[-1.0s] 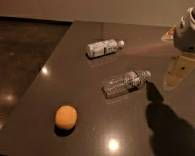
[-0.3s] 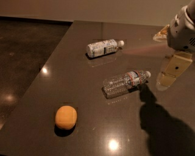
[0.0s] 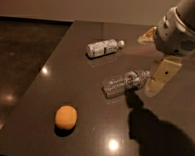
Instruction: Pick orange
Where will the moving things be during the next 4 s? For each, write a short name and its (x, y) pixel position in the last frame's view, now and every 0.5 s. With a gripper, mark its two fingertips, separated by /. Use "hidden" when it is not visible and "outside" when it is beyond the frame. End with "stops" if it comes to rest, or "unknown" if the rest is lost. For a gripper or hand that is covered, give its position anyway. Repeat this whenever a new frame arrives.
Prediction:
orange: (66, 118) (66, 118) (66, 118) (66, 118) (66, 118) (66, 117) (66, 114) (73, 98) (80, 82)
robot gripper: (149, 95)/(138, 41) (122, 114)/(107, 55) (93, 136)/(78, 75) (81, 141)/(69, 83) (74, 146)/(65, 90) (70, 138)/(64, 98) (69, 128)/(65, 104) (75, 112)/(72, 87) (82, 95)/(78, 71)

